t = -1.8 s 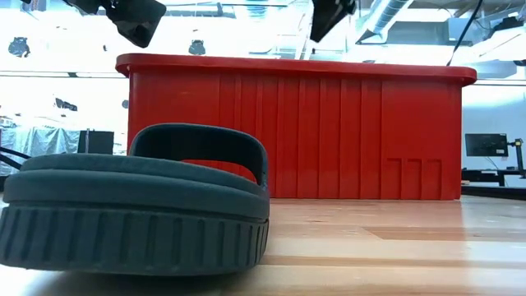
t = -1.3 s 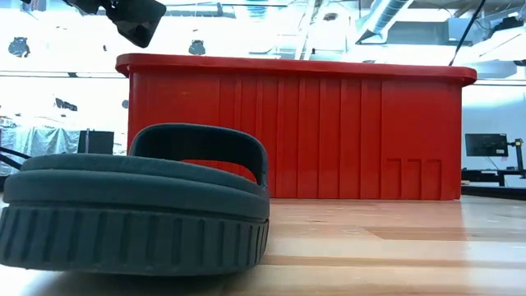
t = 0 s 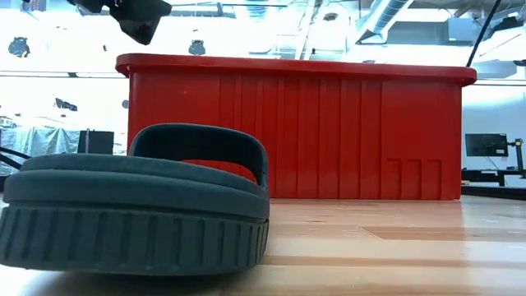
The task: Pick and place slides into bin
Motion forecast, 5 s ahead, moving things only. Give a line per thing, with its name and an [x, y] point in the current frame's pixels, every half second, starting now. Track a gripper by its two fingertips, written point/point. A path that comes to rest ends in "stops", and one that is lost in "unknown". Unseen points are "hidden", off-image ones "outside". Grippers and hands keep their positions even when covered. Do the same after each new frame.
black slide sandal: [141, 200] [141, 200] [141, 200] [141, 200] [141, 200] [141, 200] [141, 200] [141, 200] [139, 199] [219, 190] [271, 197]
robot's left gripper: [167, 6]/outside [168, 7]/outside [169, 2]/outside outside outside outside outside outside outside outside outside
robot's right gripper: outside outside [345, 7]/[345, 7] outside outside [274, 20]/[275, 22] [269, 52]/[273, 73] [265, 76]/[270, 99] [241, 140]/[251, 150] [239, 155]/[247, 160] [250, 156]/[251, 157]

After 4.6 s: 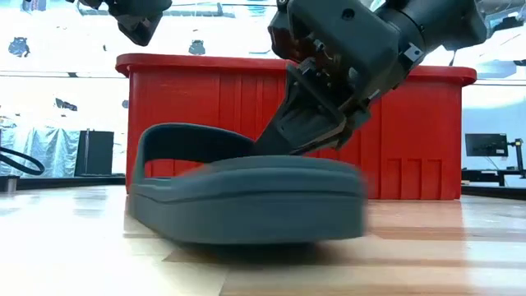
black slide sandal: [239, 188] [279, 199] [284, 78] hidden hidden hidden hidden hidden hidden hidden hidden
robot's right gripper: [242, 157]/[245, 159] [255, 155]/[255, 155] [269, 33]/[269, 34] outside outside [338, 37]/[338, 37] [326, 93]/[326, 93] [323, 116]/[323, 116] stops

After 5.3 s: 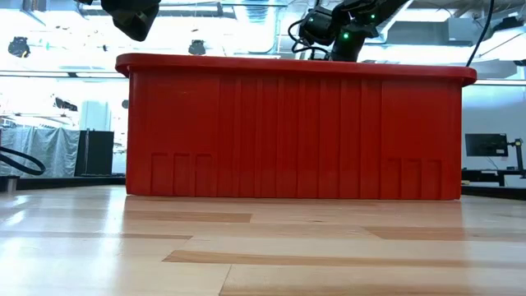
robot's left gripper: outside outside outside outside outside outside [146, 22]/outside [143, 29]/[116, 6] stops
robot's right gripper: [321, 115]/[321, 115] [321, 116]/[321, 116] [321, 116]/[321, 116] [321, 116]/[321, 116] [326, 119]/[326, 119] [329, 129]/[329, 129] [328, 143]/[328, 143] [331, 143]/[331, 143] [328, 130]/[328, 130] [334, 114]/[334, 114] [340, 126]/[340, 126]

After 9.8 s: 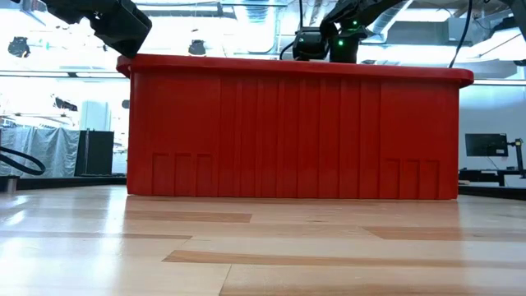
robot's right gripper: [332, 129]/[341, 126] [334, 129]/[343, 126] [334, 129]/[344, 125] [331, 119]/[341, 115] [330, 115]/[340, 111] [331, 115]/[340, 111] [332, 115]/[341, 112] [329, 108]/[338, 105] [329, 91]/[338, 88] [320, 62]/[329, 61] [306, 3]/[316, 6]

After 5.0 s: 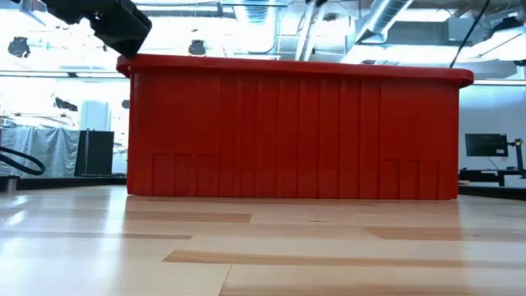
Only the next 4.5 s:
robot's left gripper: [142, 29]/[116, 6] [142, 31]/[115, 9] outside outside outside outside [63, 20]/outside stops
robot's right gripper: [306, 3]/[316, 6] outside outside outside outside/[406, 2] outside/[438, 20] [499, 41]/[463, 57] [500, 49]/[464, 64] stops

